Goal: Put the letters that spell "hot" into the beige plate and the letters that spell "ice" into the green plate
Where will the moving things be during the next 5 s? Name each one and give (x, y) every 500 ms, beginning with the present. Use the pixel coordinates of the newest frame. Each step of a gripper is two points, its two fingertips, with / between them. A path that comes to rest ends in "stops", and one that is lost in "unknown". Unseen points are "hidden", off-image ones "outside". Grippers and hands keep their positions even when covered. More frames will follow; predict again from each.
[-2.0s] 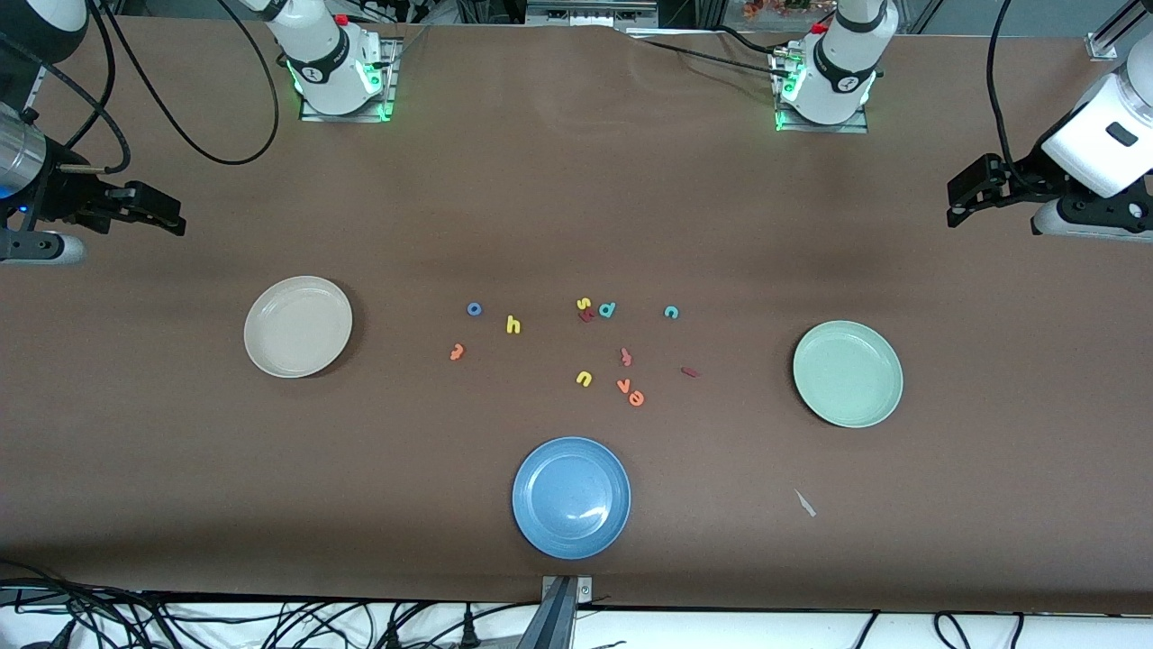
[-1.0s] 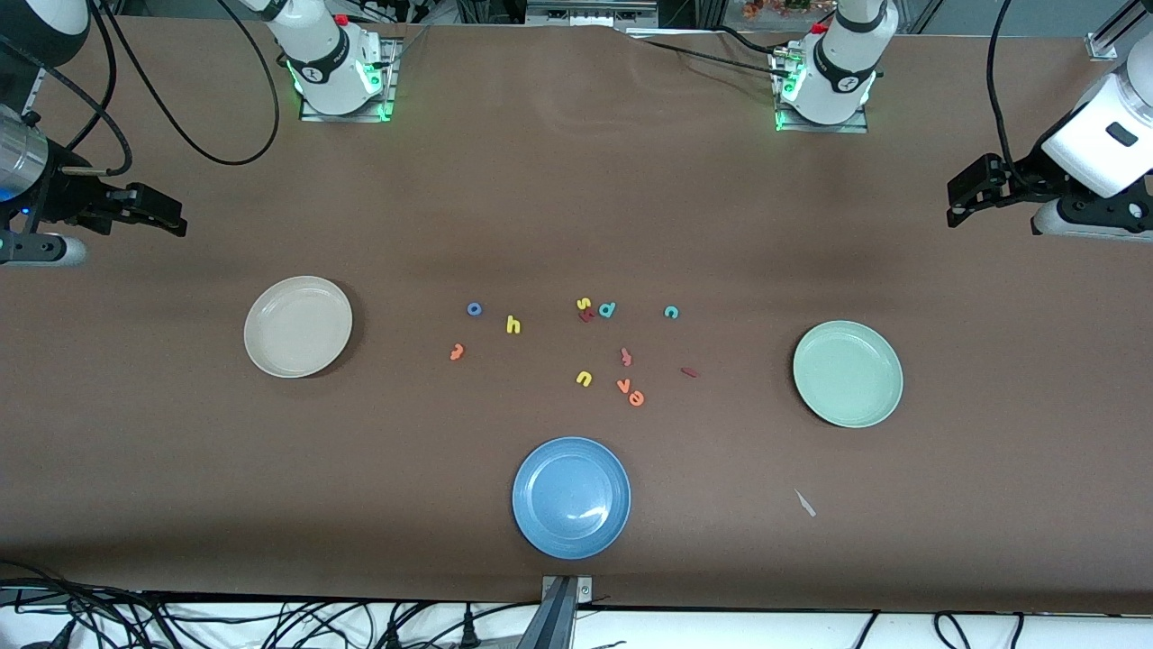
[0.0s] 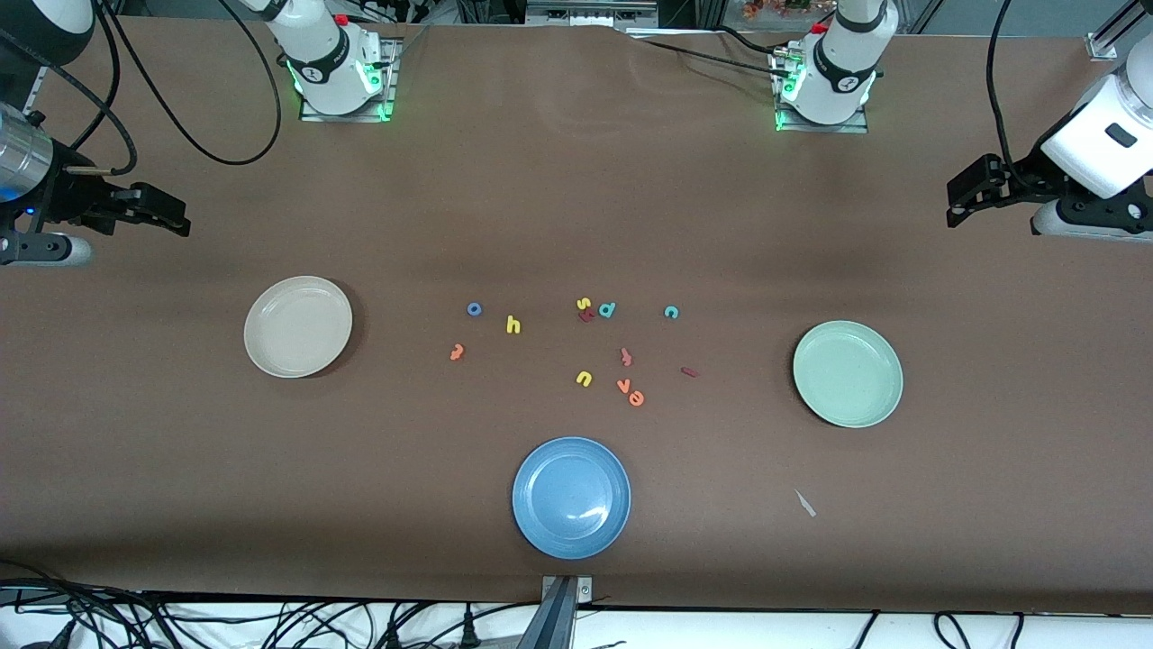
robot's left gripper: (950, 220)/(1026, 227) (902, 260)/(969, 269) (783, 273)/(840, 292) (722, 301)/(770, 327) (711, 331)/(743, 370) (690, 341)/(707, 385) (678, 347)/(681, 391) (686, 363)/(686, 387) (692, 377)/(692, 380) (758, 374)/(758, 378) (830, 357)/(831, 361)
robot's right gripper: (116, 228)/(185, 230) (118, 228)/(186, 230) (167, 235)/(234, 239) (263, 282)/(322, 292) (355, 328)/(405, 344) (414, 342)/(456, 365) (431, 349)/(472, 371) (432, 347)/(472, 369) (434, 343)/(472, 364) (442, 346)/(469, 361) (448, 346)/(467, 356)

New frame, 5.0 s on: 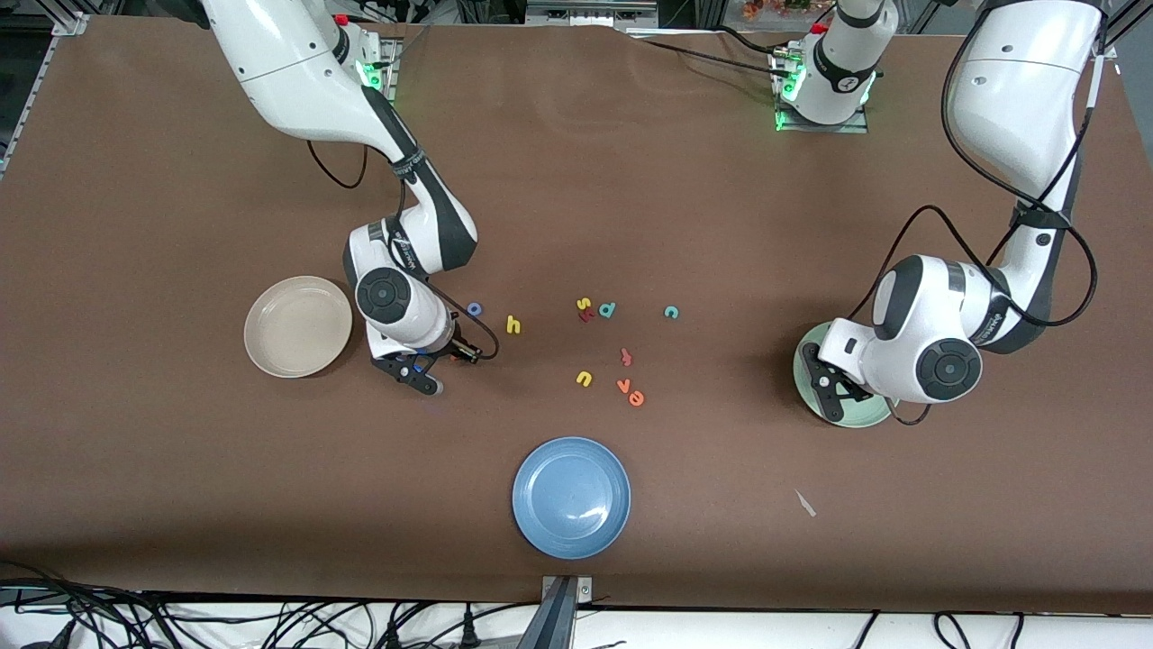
orange letter t: (456, 353) (453, 354) (437, 353) (408, 352) (372, 350) (335, 348) (322, 348) stops
robot's left gripper: (829, 357)/(831, 361) (816, 344)/(824, 369) (747, 328)/(778, 370) (688, 311)/(730, 338) (653, 302)/(696, 320) (654, 293)/(685, 305) (660, 300)/(682, 309) (657, 302)/(679, 311) (662, 305)/(675, 311) (678, 313)/(690, 317) (788, 332)/(800, 338)
robot's right gripper: (448, 346)/(467, 356) (449, 346)/(461, 353) (451, 347)/(458, 351) (411, 343)/(421, 347) (330, 342)/(340, 344) (297, 336)/(312, 337) (279, 342)/(328, 347) (352, 325)/(399, 338) (450, 318)/(495, 331) (481, 317)/(526, 325) (489, 319)/(532, 326)

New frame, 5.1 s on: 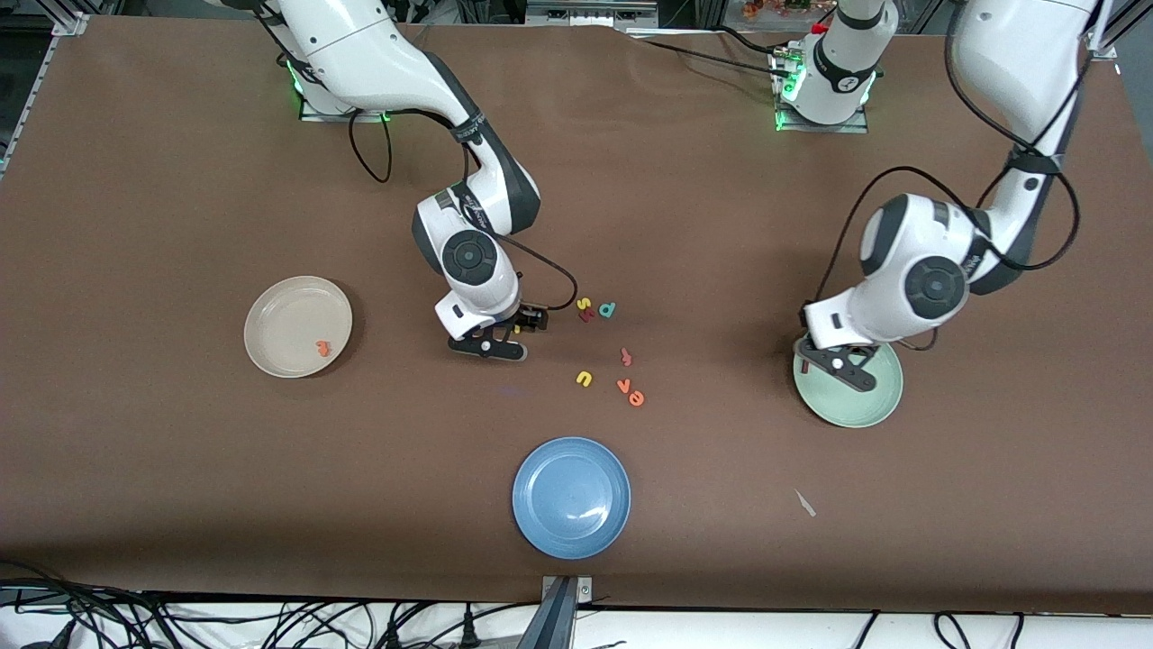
yellow letter h: (513, 324) hidden hidden hidden hidden hidden (312, 323) (309, 326) hidden (308, 328) (308, 328)
robot's left gripper: (813, 334)/(824, 341) (812, 327)/(840, 346) (768, 324)/(811, 352) (692, 347)/(740, 366) (658, 366)/(707, 365) (644, 372)/(689, 361) (676, 394)/(720, 378) (624, 377)/(668, 361) (627, 407)/(669, 389) (623, 402)/(651, 389) (631, 400)/(643, 395)
robot's right gripper: (490, 321)/(531, 328) (493, 326)/(528, 332) (502, 327)/(526, 330) (507, 329)/(520, 331) (492, 335)/(504, 337) (411, 341)/(425, 342) (336, 325)/(349, 323) (293, 322)/(309, 320) (284, 312)/(327, 306) (379, 304)/(425, 313) (437, 305)/(479, 320)

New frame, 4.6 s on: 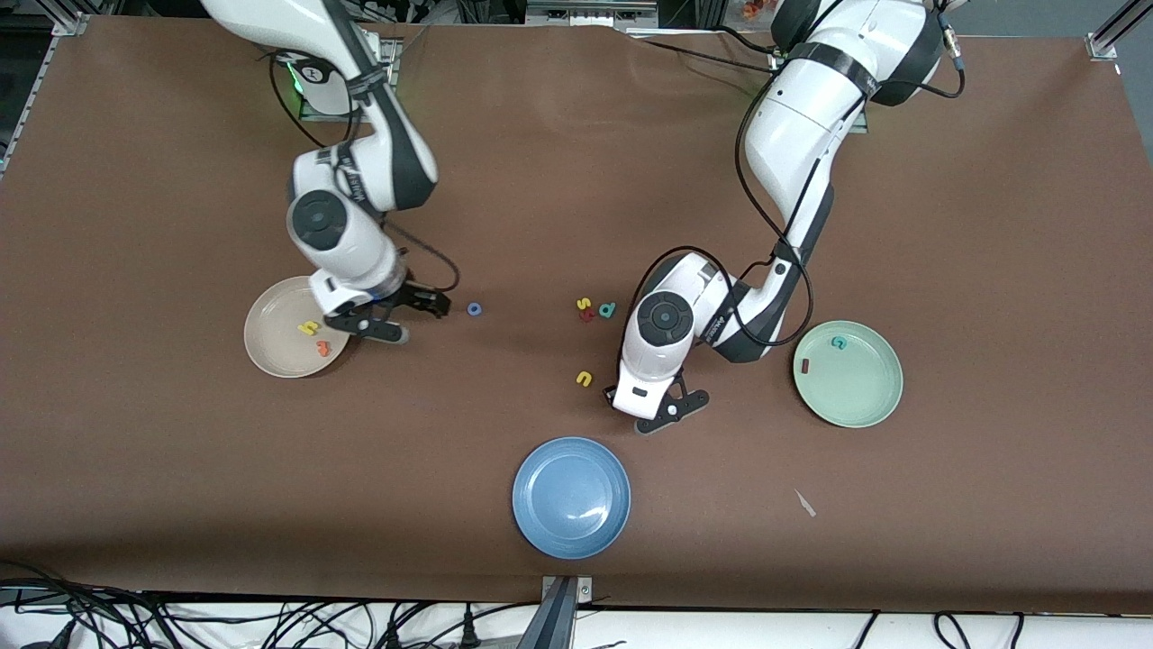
robot's left gripper: (623, 401)/(650, 388) (631, 400)/(643, 395) (652, 412)/(664, 406) (719, 398)/(733, 397) (785, 360)/(799, 362) (840, 362)/(853, 366) (828, 363)/(867, 376) (849, 352)/(902, 370) (888, 290)/(953, 308) (901, 236)/(969, 256) (947, 229)/(1024, 244)
robot's right gripper: (391, 303)/(436, 314) (438, 306)/(479, 321) (445, 307)/(484, 322) (455, 308)/(486, 321) (463, 310)/(485, 319) (466, 312)/(482, 318) (468, 313)/(480, 318) (451, 317)/(465, 321) (364, 325)/(379, 327) (301, 317)/(317, 317) (291, 326)/(334, 329)

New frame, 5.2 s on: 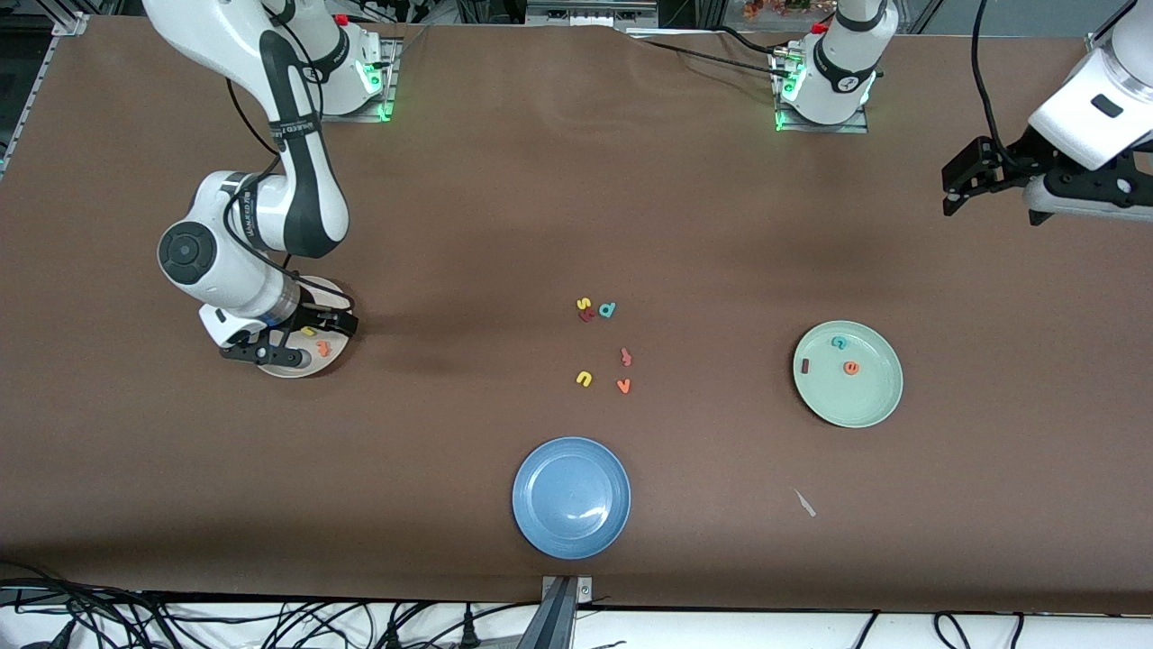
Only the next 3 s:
robot's left gripper: (946, 210)/(1024, 218) (935, 206)/(1011, 213) (936, 199)/(1012, 206) (933, 203)/(1009, 210) (929, 208)/(1004, 215) stops
robot's right gripper: (301, 326)/(348, 332) (325, 319)/(373, 327) (273, 315)/(324, 321) (193, 233)/(254, 232) (147, 191)/(214, 190) (126, 192)/(194, 193) (121, 190)/(190, 191)

